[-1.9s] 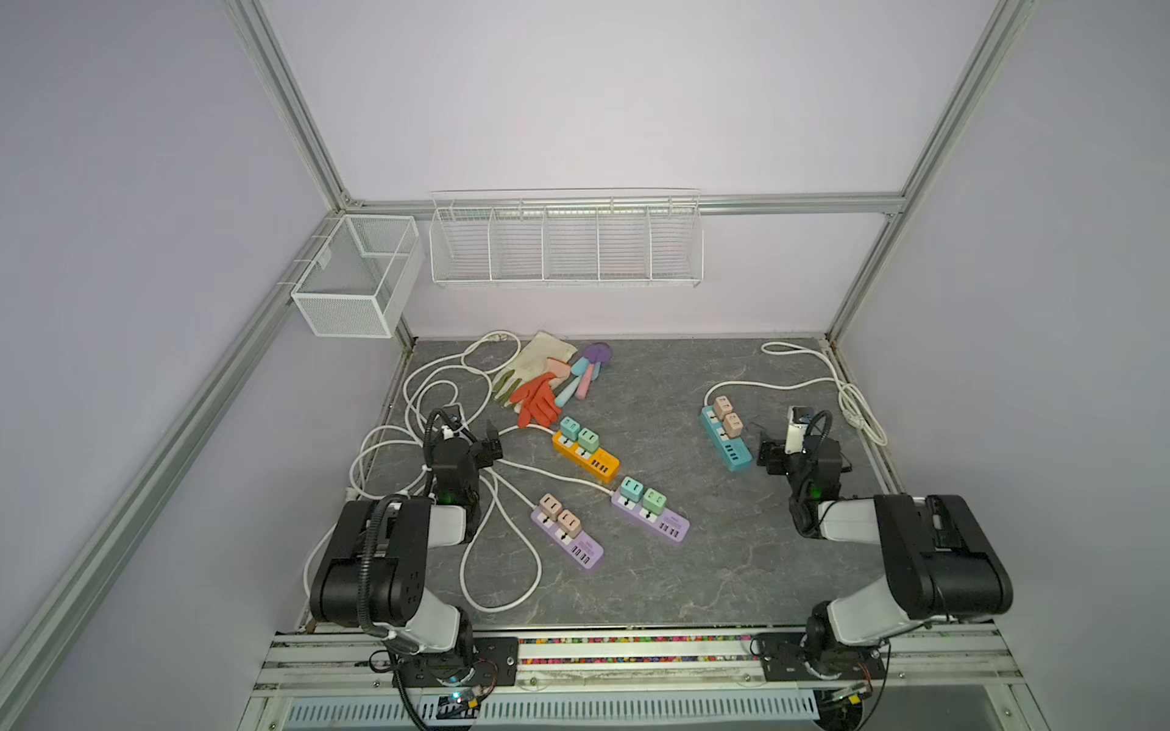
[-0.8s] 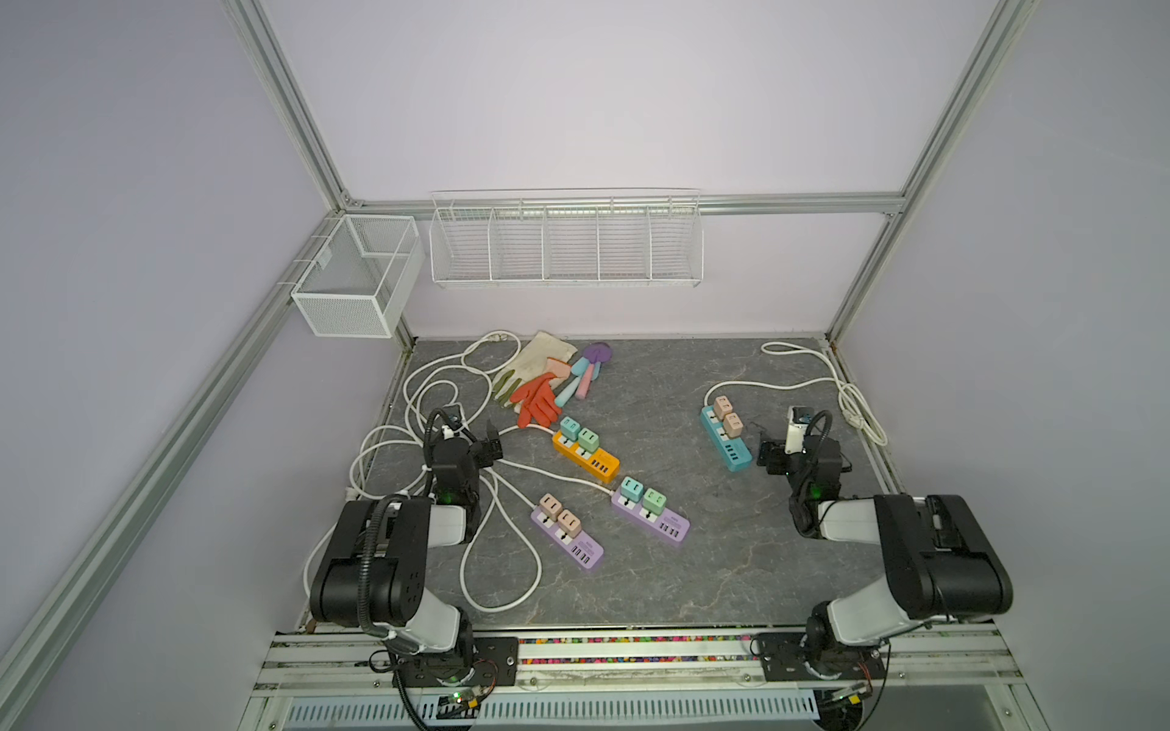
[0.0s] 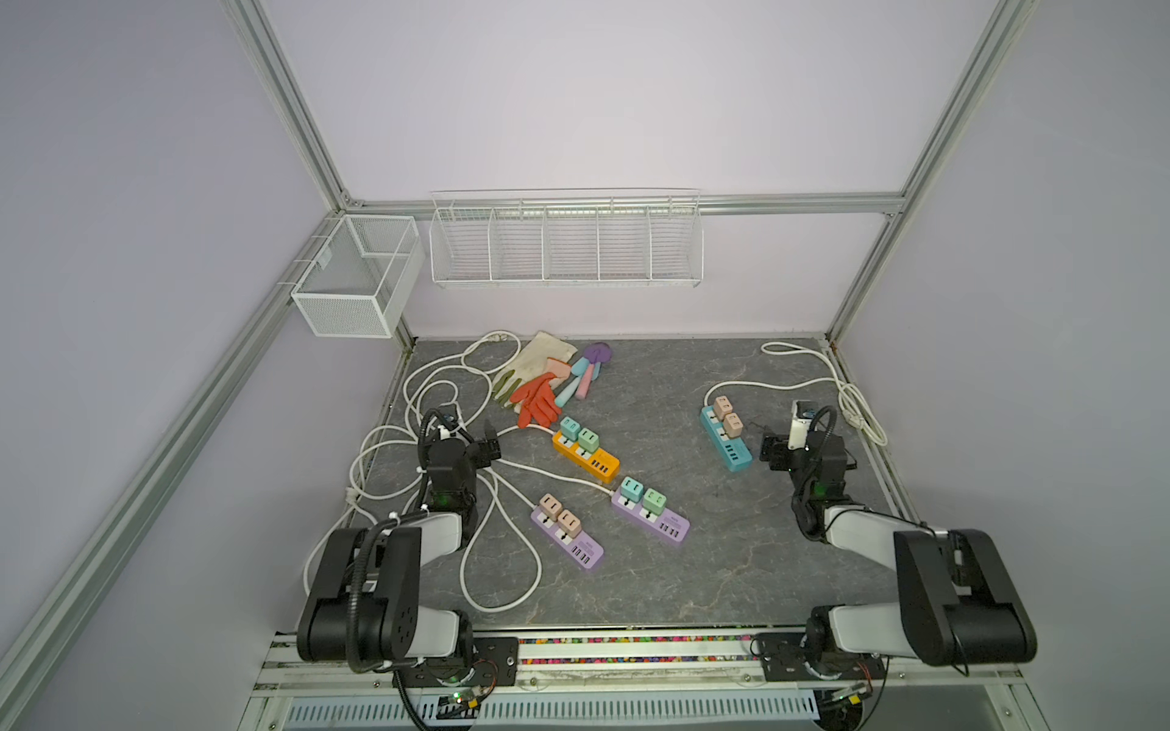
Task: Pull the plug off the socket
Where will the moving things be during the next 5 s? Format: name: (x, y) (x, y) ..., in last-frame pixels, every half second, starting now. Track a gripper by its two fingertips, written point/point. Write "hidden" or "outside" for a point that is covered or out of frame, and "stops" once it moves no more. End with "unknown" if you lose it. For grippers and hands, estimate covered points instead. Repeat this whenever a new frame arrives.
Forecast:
left gripper: (488, 426)/(499, 451) (464, 409)/(486, 439) (466, 426)/(484, 453) (514, 448)/(525, 473) (540, 477)/(548, 501) (542, 500)/(550, 523) (542, 514)/(551, 537) stops
right gripper: (764, 433)/(762, 459) (790, 413)/(779, 437) (762, 429)/(755, 455) (720, 451)/(718, 479) (670, 503)/(683, 529) (636, 544)/(656, 570) (616, 558)/(638, 584) (607, 556)/(628, 581) (596, 547)/(617, 572) (582, 537)/(602, 561) (570, 527)/(590, 549)

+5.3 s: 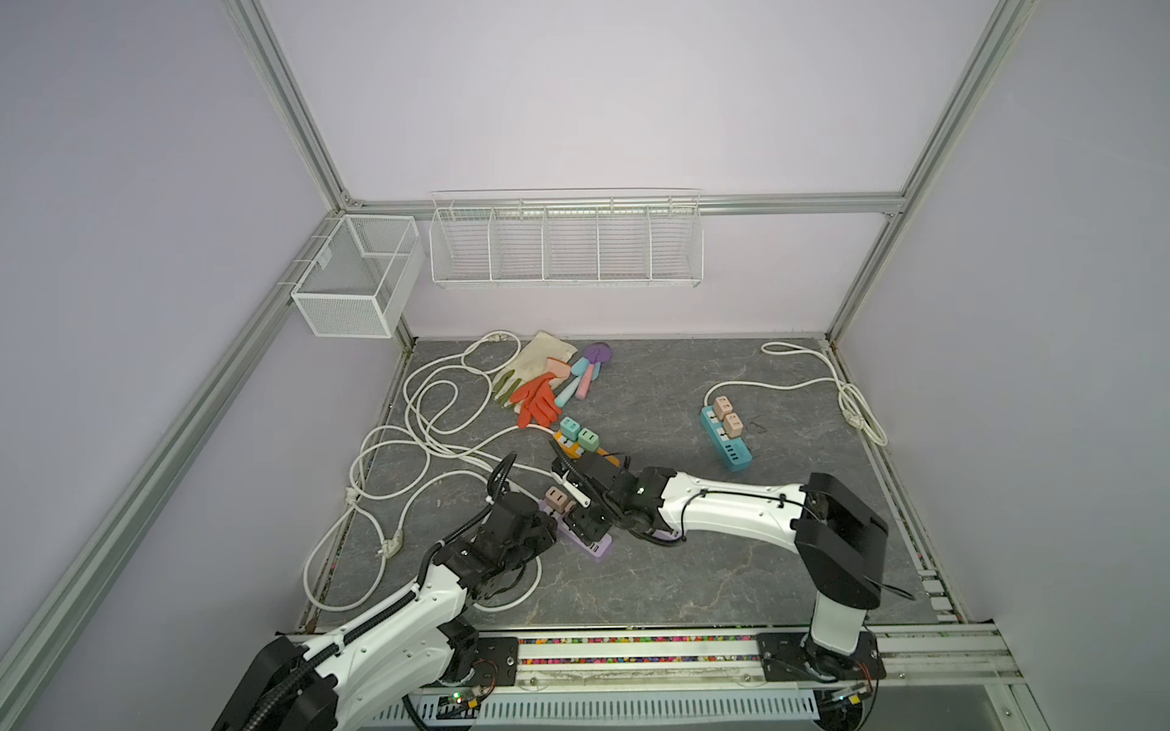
pink cube plug: (574, 512) hidden hidden hidden hidden hidden hidden hidden (612, 473) (651, 442) hidden
right gripper: (567, 519)/(587, 539) (568, 517)/(585, 536) (569, 517)/(585, 535) (569, 516)/(585, 534) (570, 515)/(586, 533) (573, 513)/(590, 532) (577, 512)/(593, 530) (589, 495)/(605, 512) (603, 473)/(618, 490) (645, 435)/(652, 455) (656, 420)/(660, 442)

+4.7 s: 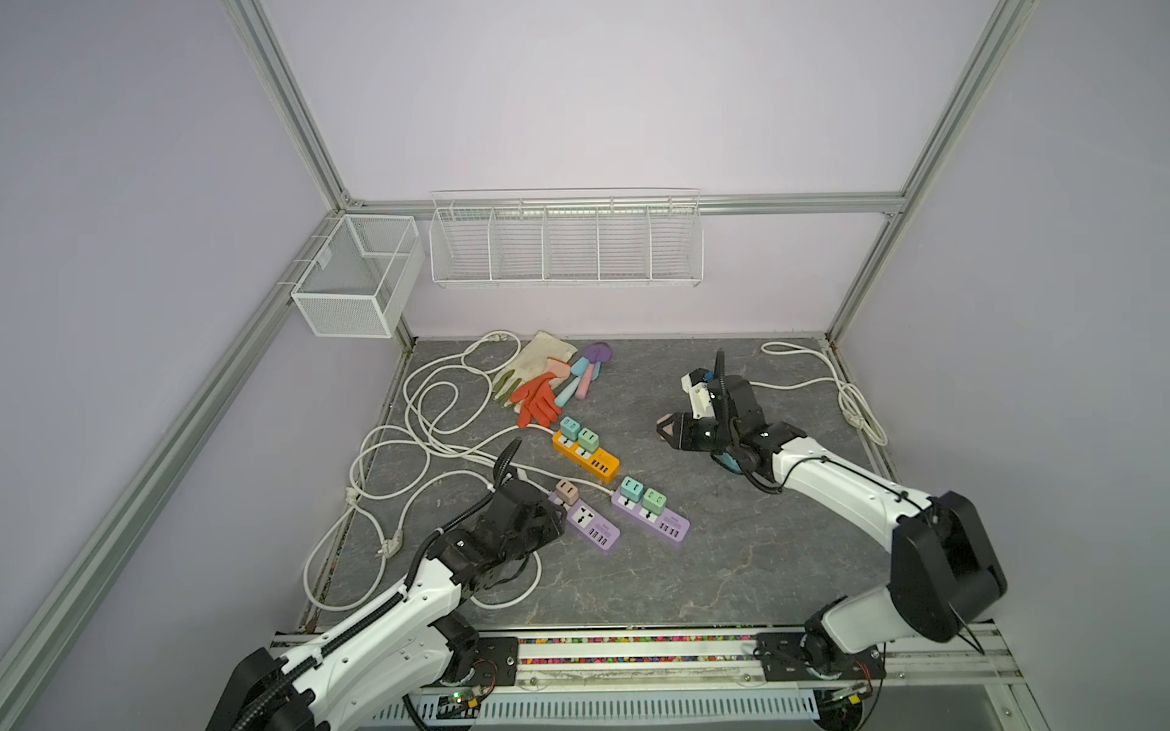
right gripper: (662, 420)/(665, 442) (653, 420)/(656, 441) (646, 421)/(649, 441) (647, 423)/(650, 443) (647, 423)/(650, 445) (639, 418)/(642, 443) (615, 447)/(621, 474) (582, 499)/(599, 523) (560, 503)/(580, 527) stops

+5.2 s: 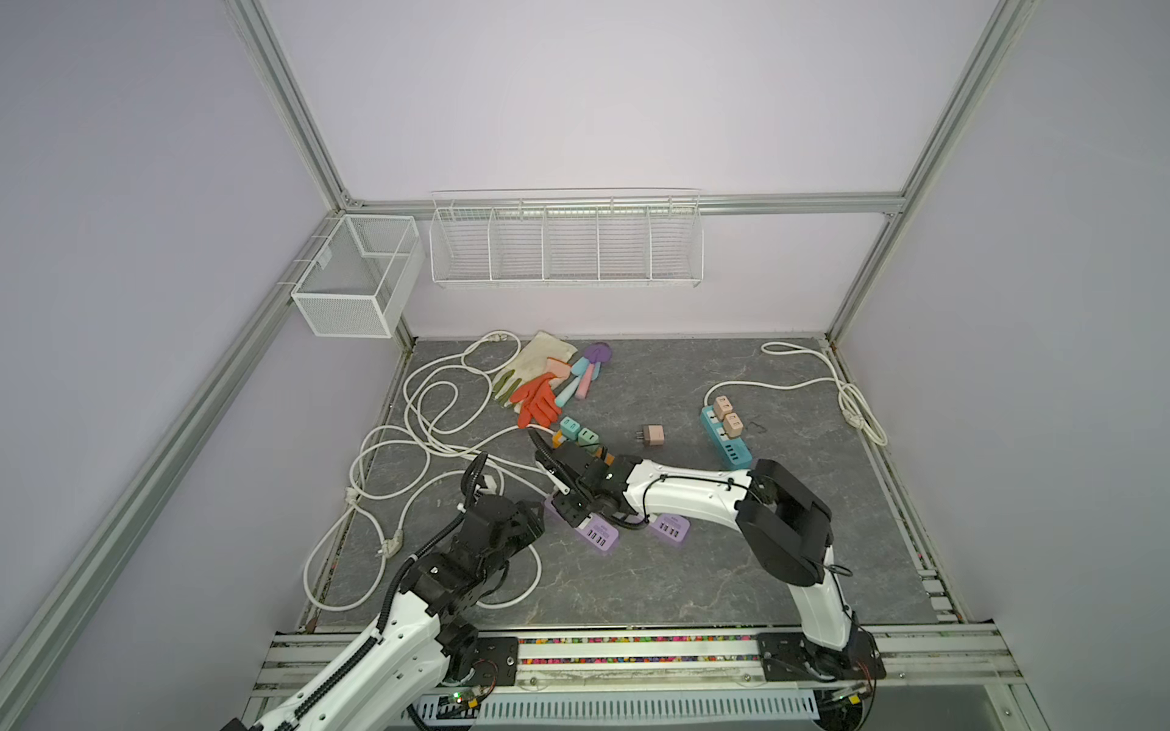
purple power strip: (583, 523) (589, 532) (594, 541) stops
left gripper: (536, 504)/(543, 526) (545, 509)/(552, 529) (554, 514)/(561, 532) stops

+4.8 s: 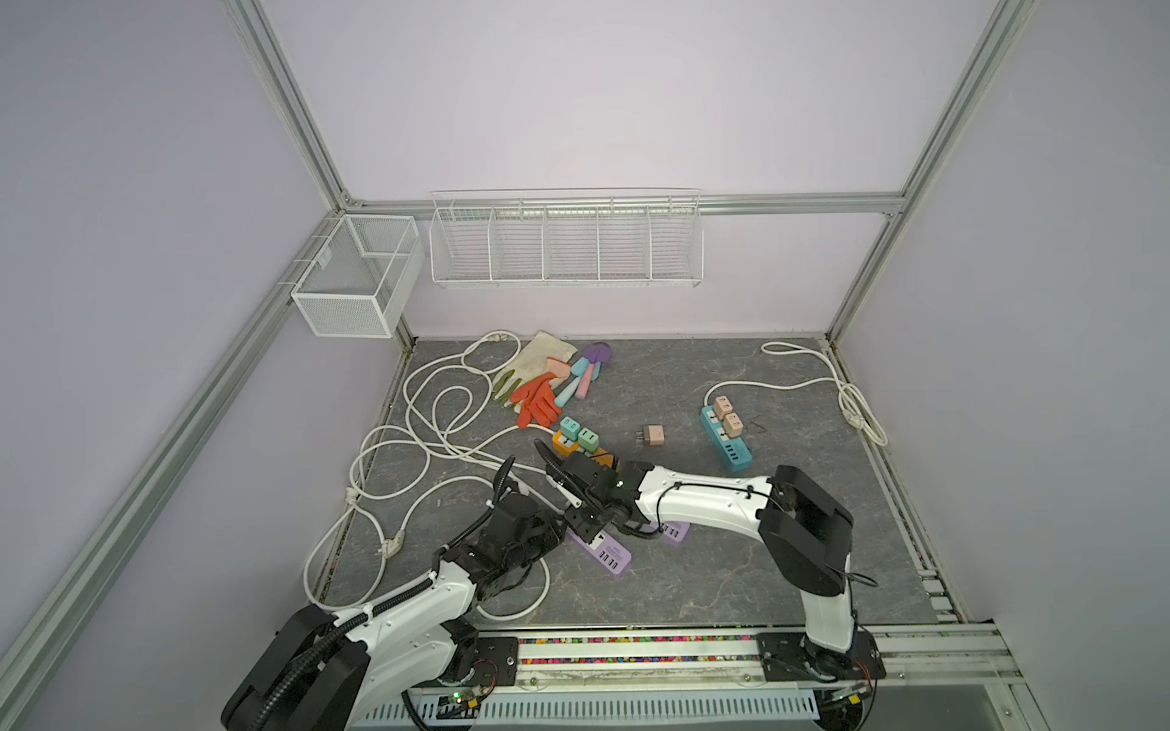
pink cube plug: hidden hidden (614, 442) (640, 440) (658, 443) (660, 454) (661, 457) hidden hidden hidden (662, 457)
left gripper: (558, 517)/(565, 534) (558, 515)/(565, 532) (561, 505)/(568, 523) (572, 497)/(576, 519) (584, 492)/(584, 517) (590, 492)/(588, 517) (590, 490)/(587, 514) (588, 484)/(585, 509) (568, 469)/(570, 495) (558, 462)/(563, 488) (552, 457)/(558, 481)
right gripper: (569, 517)/(585, 535) (574, 506)/(590, 523) (601, 457)/(616, 473) (636, 437)/(643, 456) (655, 434)/(658, 455) (653, 445)/(658, 465) (653, 447)/(658, 466) (654, 443)/(657, 466) (634, 438)/(637, 465) (598, 443)/(611, 468) (577, 443)/(595, 465)

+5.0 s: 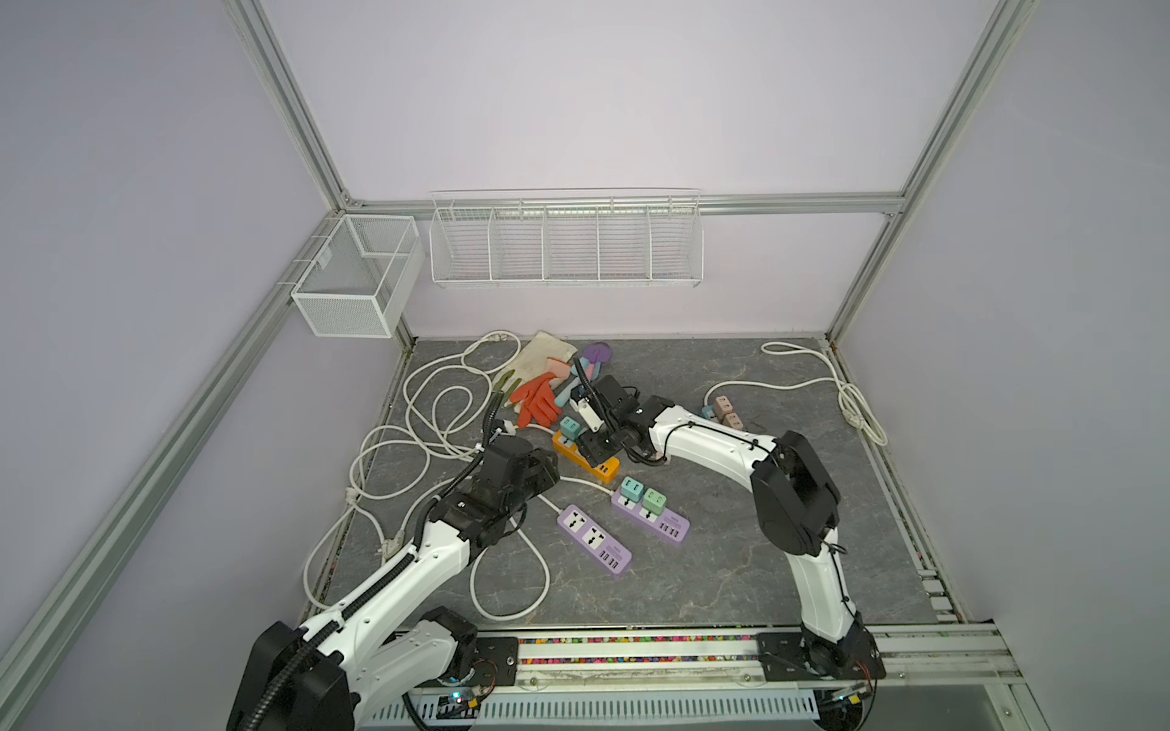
orange power strip: (585, 455) (585, 455) (583, 459) (583, 470) (585, 479) stops
right gripper: (576, 442)/(594, 464) (574, 442)/(593, 463) (572, 447)/(590, 466) (573, 459)/(590, 477) stops

